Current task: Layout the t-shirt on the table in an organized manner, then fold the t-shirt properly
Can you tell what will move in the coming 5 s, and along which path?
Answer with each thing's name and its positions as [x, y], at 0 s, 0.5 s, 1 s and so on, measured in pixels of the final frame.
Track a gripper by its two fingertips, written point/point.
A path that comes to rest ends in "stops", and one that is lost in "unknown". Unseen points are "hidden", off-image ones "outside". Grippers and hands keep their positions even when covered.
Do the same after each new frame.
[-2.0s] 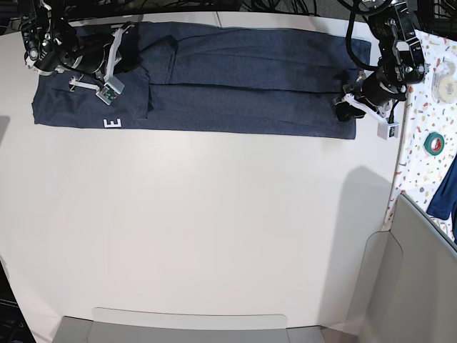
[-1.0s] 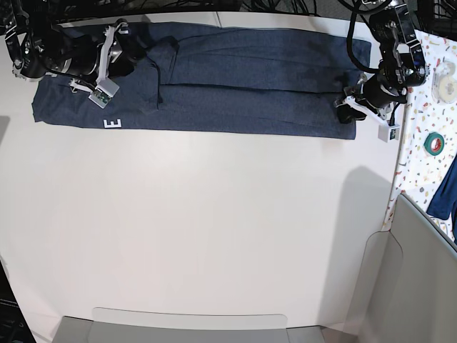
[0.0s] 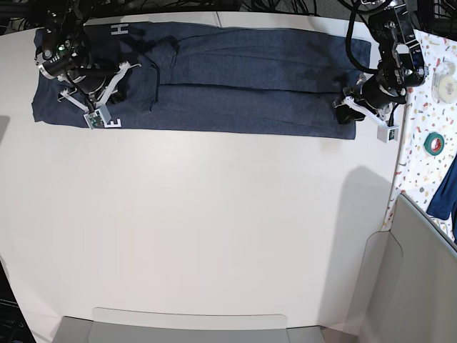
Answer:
navy blue t-shirt: [199, 79] [199, 79] [204, 77] [208, 76] [198, 79] stops
robot's left gripper: [347, 118]/[337, 120] [344, 116]/[333, 118] [343, 116]/[332, 118] [343, 116]/[332, 118] [343, 116]/[332, 118] [369, 126]/[356, 130] [401, 92]/[387, 102] [389, 80]/[379, 90] [358, 77]/[348, 84] [330, 77]/[319, 81] [331, 78]/[323, 81]
robot's right gripper: [122, 92]/[121, 93] [120, 97]/[120, 97] [122, 89]/[122, 89] [163, 63]/[163, 64] [117, 82]/[116, 82] [131, 98]/[131, 98] [133, 111]/[133, 111] [130, 115]/[129, 115] [130, 115]/[129, 115] [130, 115]/[129, 115] [121, 116]/[121, 116]

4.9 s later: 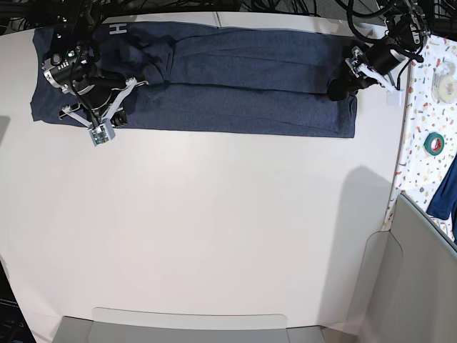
navy blue t-shirt: [197, 79] [194, 79] [186, 79] [172, 78] [156, 78] [148, 78] [144, 77] stops
robot's left gripper: [330, 77]/[321, 81] [327, 81]/[326, 81] [321, 93]/[320, 93] [274, 90]/[273, 90] [216, 99]/[215, 99] [192, 98]/[191, 97] [172, 90]/[172, 89] [168, 89]/[168, 87] [159, 86]/[153, 71] [202, 113]/[198, 106] [223, 111]/[223, 111]
robot's right gripper: [125, 115]/[124, 116] [112, 117]/[112, 117] [41, 102]/[41, 102] [19, 87]/[18, 87] [20, 84]/[19, 83] [25, 79]/[25, 79] [26, 80]/[25, 80] [26, 80]/[25, 80] [30, 83]/[29, 83] [32, 84]/[32, 84] [32, 88]/[32, 88]

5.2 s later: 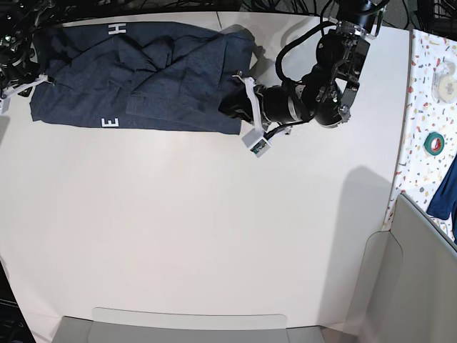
robot's left gripper: [219, 107]/[219, 106] [193, 95]/[193, 94] [178, 67]/[177, 67] [169, 85]/[169, 85] [220, 104]/[219, 104] [211, 107]/[211, 107] [182, 71]/[182, 71] [161, 45]/[161, 44] [190, 99]/[189, 98] [199, 97]/[199, 97] [196, 104]/[196, 103]
robot's right gripper: [32, 88]/[32, 88] [33, 87]/[32, 87] [34, 89]/[33, 89] [42, 93]/[41, 93] [44, 90]/[44, 90] stops

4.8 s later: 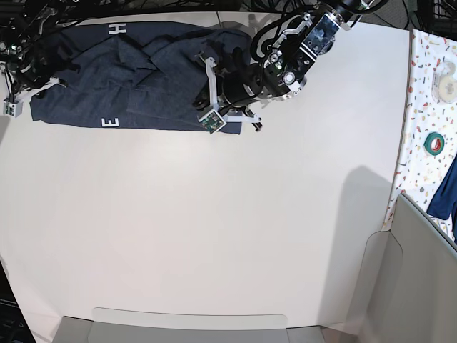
robot's left gripper: [196, 103]/[196, 103] [201, 103]/[201, 103] [201, 90]/[200, 90] [172, 50]/[172, 50] [156, 33]/[156, 32] [177, 93]/[177, 93] [165, 45]/[165, 45] [164, 47]/[164, 46] [169, 74]/[167, 70] [170, 75]/[167, 69] [167, 70]/[163, 64]
robot's right gripper: [46, 89]/[46, 89] [46, 89]/[46, 89] [46, 89]/[46, 89] [45, 92]/[45, 92] [45, 92]/[44, 92] [45, 92]/[45, 92] [45, 94]/[45, 94] [43, 95]/[42, 94] [19, 102]/[4, 95] [39, 70]/[26, 62] [55, 83]/[42, 78]

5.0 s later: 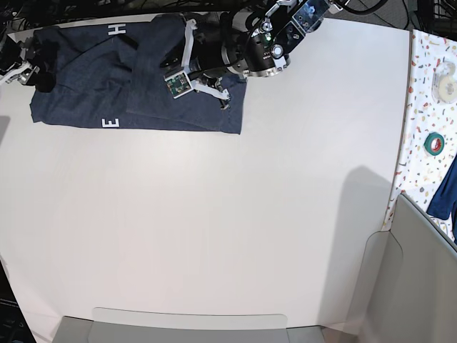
navy blue t-shirt: [143, 74] [143, 74] [144, 74] [145, 74] [149, 75] [157, 76] [189, 80] [213, 81] stops
robot's left gripper: [167, 70]/[163, 64] [167, 69]/[164, 63] [167, 70]/[164, 64] [217, 110]/[212, 105] [278, 99]/[277, 99] [277, 78]/[277, 77] [274, 74]/[273, 74] [273, 78]/[272, 78] [268, 83]/[267, 82] stops
robot's right gripper: [55, 83]/[42, 78] [72, 85]/[59, 81] [71, 80]/[68, 79] [71, 79]/[69, 79] [71, 81]/[70, 81] [77, 83]/[75, 83] [149, 105]/[147, 106] [209, 91]/[207, 93] [223, 89]/[221, 91] [236, 85]/[227, 100] [264, 111]/[252, 134]

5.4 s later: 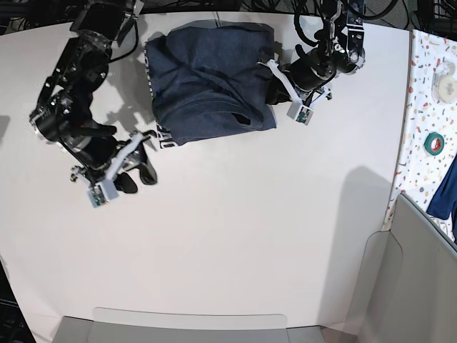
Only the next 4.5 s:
robot's left gripper: [267, 83]/[267, 83] [267, 83]/[267, 83] [267, 83]/[267, 83] [283, 94]/[282, 94] [278, 82]/[278, 82] [267, 57]/[266, 57] [263, 79]/[262, 79] [269, 138]/[269, 138] [263, 161]/[263, 160] [323, 163]/[322, 163]
robot's right gripper: [158, 175]/[141, 183] [151, 121]/[151, 121] [241, 95]/[241, 95] [211, 134]/[211, 134] [162, 167]/[162, 167] [201, 155]/[201, 155] [181, 138]/[181, 138] [152, 111]/[152, 111] [113, 126]/[113, 126] [193, 142]/[193, 142]

